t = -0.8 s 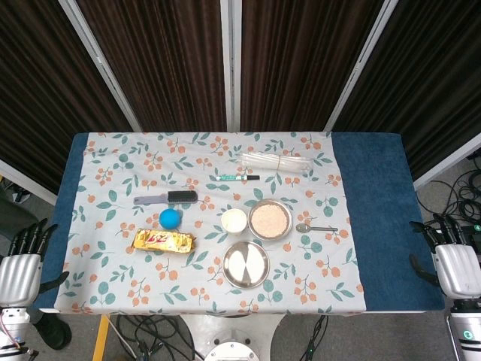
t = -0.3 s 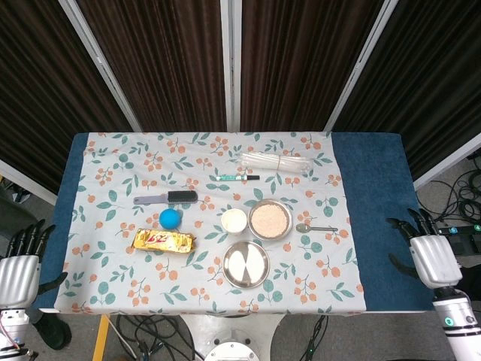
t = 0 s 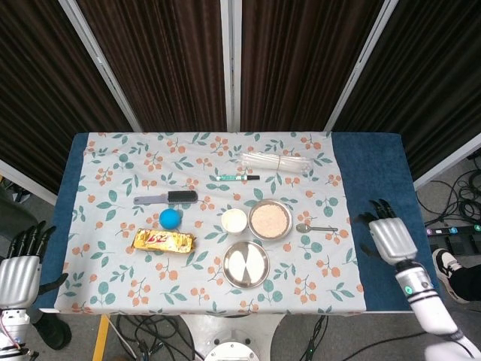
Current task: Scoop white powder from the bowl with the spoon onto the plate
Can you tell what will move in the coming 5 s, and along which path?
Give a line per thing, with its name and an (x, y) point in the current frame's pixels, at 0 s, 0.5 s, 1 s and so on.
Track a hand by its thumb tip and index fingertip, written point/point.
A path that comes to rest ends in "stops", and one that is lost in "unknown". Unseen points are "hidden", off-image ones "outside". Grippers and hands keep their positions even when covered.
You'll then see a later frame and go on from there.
metal spoon: (316, 229) (316, 229) (316, 229) (316, 229) (317, 228) (316, 222) (298, 209) (286, 212) (276, 210) (283, 211) (278, 203)
right robot hand: (361, 245)/(353, 220) (339, 238)/(333, 222) (323, 234)/(319, 224) (321, 233)/(318, 226) (322, 232)/(319, 226) (322, 225)/(318, 219) (303, 210)/(298, 204) (289, 211)/(284, 206) (278, 209)/(274, 204) (287, 211)/(282, 206) (282, 204)/(273, 194)

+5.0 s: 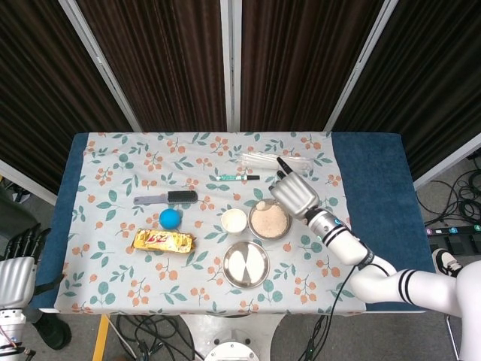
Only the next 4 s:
metal spoon: (277, 202) (253, 208) (243, 208) (241, 205) (249, 203) (256, 205) (257, 242) (250, 263) (250, 266)
right robot hand: (281, 203)/(273, 193) (256, 207)/(250, 202) (249, 206)/(243, 199) (247, 202)/(242, 195) (256, 201)/(252, 193) (262, 204)/(258, 196) (255, 244)/(242, 234) (250, 262)/(239, 253) (250, 264)/(239, 250)

